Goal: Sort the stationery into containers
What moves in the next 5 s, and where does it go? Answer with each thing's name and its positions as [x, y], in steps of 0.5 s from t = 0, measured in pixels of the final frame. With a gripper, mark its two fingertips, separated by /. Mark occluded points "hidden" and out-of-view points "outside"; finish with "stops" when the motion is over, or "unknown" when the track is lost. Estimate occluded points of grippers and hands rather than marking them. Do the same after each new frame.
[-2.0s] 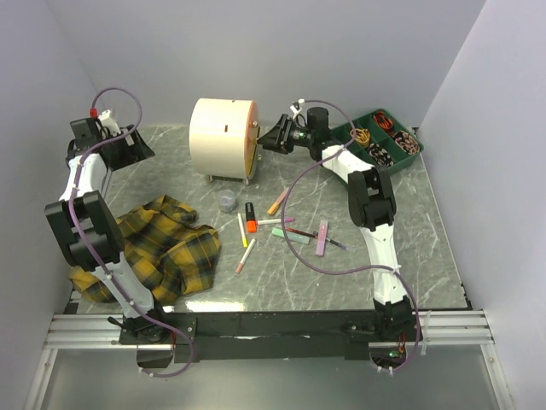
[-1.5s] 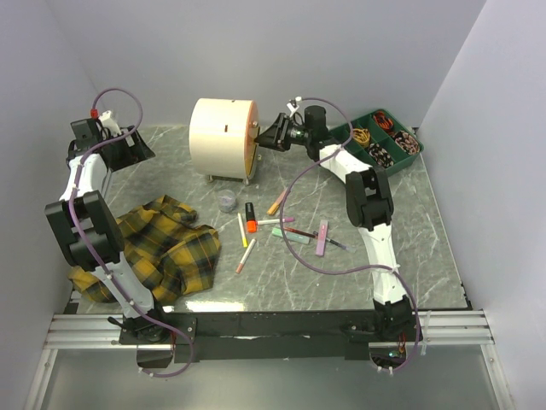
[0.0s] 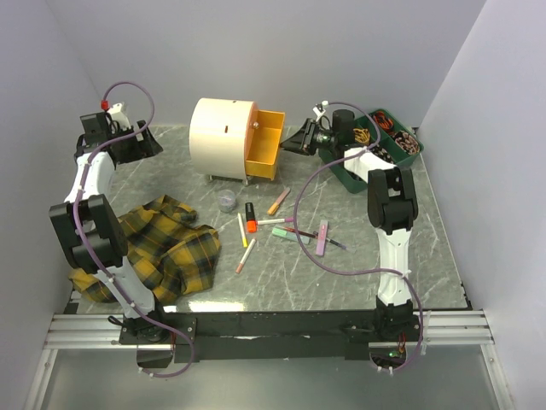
small clear round jar: [226, 201] [226, 201] [226, 201] [226, 201] [226, 201] [226, 201] [226, 201] hidden hidden hidden [244, 187]
robot's left gripper: [140, 154]/[162, 149] [139, 152]/[161, 146] [139, 155]/[164, 152] [185, 197]/[211, 202] [198, 192]/[223, 198] [205, 193]/[229, 200] [211, 197]/[235, 205] [217, 196]/[235, 202] [219, 197]/[233, 202] [215, 205]/[230, 210] [230, 188]/[244, 197]
robot's right gripper: [282, 146]/[284, 147] [284, 146]/[286, 148] [298, 142]/[308, 148] [312, 155]/[328, 159] [318, 171]/[336, 172] [323, 179]/[341, 179] stops

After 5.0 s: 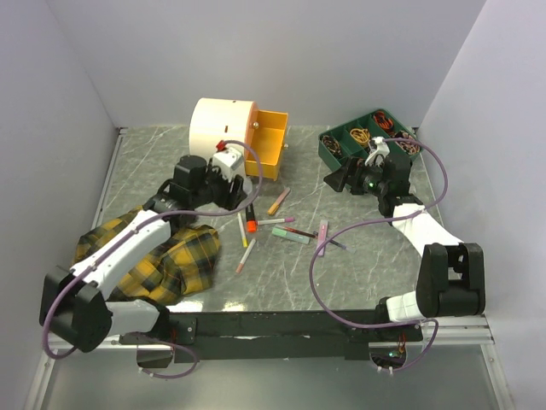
yellow drawer: [265, 145] [265, 145] [265, 145] [265, 145] [265, 145] [265, 145] [265, 145] [260, 143] [248, 142] [242, 142] [240, 142]
small clear round jar: [244, 187] [268, 139] hidden hidden [266, 154] [266, 154] [266, 154] [262, 152] hidden hidden hidden
robot's left gripper: [233, 184]/[246, 194] [258, 133]/[271, 146] [260, 129]/[274, 140] [257, 129]/[270, 140] [255, 128]/[274, 142] [223, 86]/[246, 98] [173, 85]/[173, 85] [184, 109]/[184, 109] [197, 114]/[197, 114] stops
robot's right gripper: [326, 178]/[345, 179] [326, 173]/[344, 174] [326, 173]/[344, 174] [325, 174]/[343, 176] [329, 174]/[347, 176] [324, 158]/[330, 160] [290, 143]/[290, 143] [282, 133]/[282, 133] [262, 138]/[262, 138] [257, 139]/[257, 139] [256, 139]/[256, 139]

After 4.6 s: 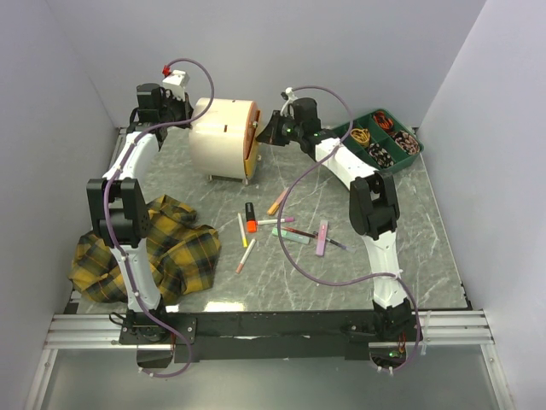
salmon orange drawer: [236, 128] [236, 128] [236, 128] [236, 128] [236, 128] [236, 128] [236, 128] [236, 128] [236, 128] [245, 129] [255, 130]
robot's left gripper: [198, 114]/[198, 114] [198, 115]/[198, 115] [197, 115]/[197, 115] [170, 116]/[186, 119] [159, 117]/[177, 120] [159, 121]/[177, 123] [160, 126]/[178, 128] stops
robot's right gripper: [256, 139]/[256, 139] [256, 139]/[256, 139] [253, 139]/[254, 139] [282, 138]/[293, 144] [268, 122]/[273, 126] [258, 129]/[263, 134] [252, 126]/[256, 129] [251, 127]/[254, 129] [252, 127]/[254, 128] [265, 129]/[267, 130] [277, 131]/[278, 132]

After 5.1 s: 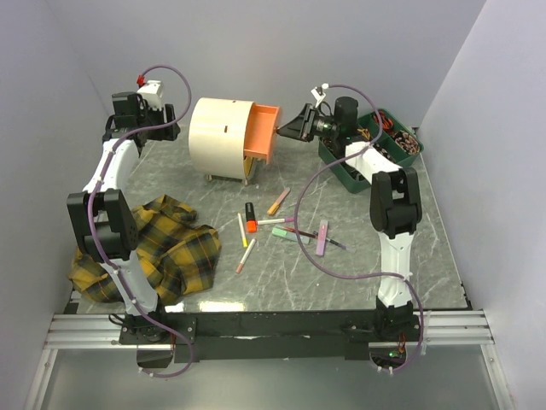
pink highlighter: [322, 237] [322, 237] [322, 237] [322, 237] [322, 237] [322, 237] [322, 237] [321, 234] [318, 227] [297, 172] [274, 127]
robot's left gripper: [162, 127]/[180, 129] [161, 126]/[179, 128] [160, 132]/[178, 134] [156, 128]/[175, 130] [168, 156]/[196, 161] [188, 195]/[212, 195] [186, 194]/[211, 194] [182, 200]/[206, 198] [178, 200]/[203, 198] [173, 194]/[198, 192] [163, 191]/[188, 187]
robot's right gripper: [278, 131]/[280, 132] [288, 131]/[290, 132] [289, 134]/[291, 135] [291, 132]/[297, 135] [312, 160]/[326, 157] [312, 209]/[332, 199] [320, 222]/[336, 224] [316, 226]/[330, 230] [315, 220]/[320, 221] [291, 154]/[296, 154] [269, 114]/[274, 114]

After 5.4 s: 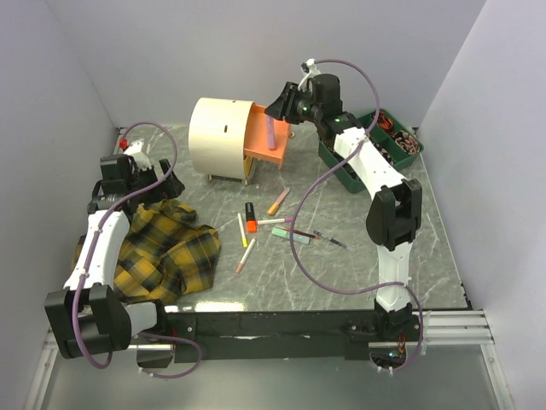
dark purple pen: [331, 241] [331, 241] [331, 241] [331, 241] [331, 241] [331, 240] [311, 198] [286, 152] [265, 114] [259, 124] [254, 132]
robot's left gripper: [157, 191]/[183, 186] [160, 191]/[185, 187] [156, 190]/[183, 187] [156, 190]/[183, 187] [155, 191]/[182, 187] [156, 191]/[183, 188] [157, 187]/[183, 183] [151, 169]/[177, 166] [146, 171]/[172, 166] [148, 172]/[174, 167] [150, 177]/[175, 172]
robot's right gripper: [265, 111]/[273, 112] [272, 122]/[284, 120] [314, 218]/[320, 208] [324, 234]/[329, 224] [325, 241]/[329, 232] [328, 239]/[328, 239] [300, 178]/[300, 178] [266, 119]/[266, 119] [264, 108]/[264, 108] [262, 120]/[272, 116] [286, 214]/[290, 199]

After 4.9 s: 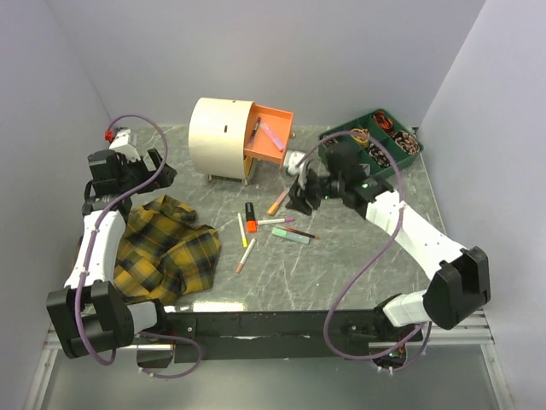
mint green highlighter: [291, 236] [291, 236] [291, 236] [291, 236] [290, 234] [289, 234] [279, 223] [274, 162] [281, 120] [265, 106] [264, 119]
dark red pen: [299, 232] [299, 232] [299, 232] [299, 232] [300, 231] [301, 231] [292, 222] [283, 169] [284, 133] [267, 120] [266, 131]
robot's left gripper: [149, 176]/[175, 171] [152, 183]/[177, 177] [149, 183]/[174, 177] [146, 186]/[171, 178] [145, 186]/[170, 179] [146, 187]/[171, 180] [147, 188]/[171, 180] [147, 187]/[171, 180] [147, 187]/[171, 180] [145, 190]/[170, 181] [142, 191]/[166, 182]
robot's right gripper: [286, 206]/[290, 191] [282, 228]/[284, 211] [278, 231]/[279, 215] [284, 238]/[283, 223] [283, 237]/[282, 228] [283, 239]/[283, 231] [272, 224]/[272, 216] [264, 164]/[267, 157] [272, 120]/[276, 118] [260, 101]/[264, 100] [257, 113]/[265, 113]

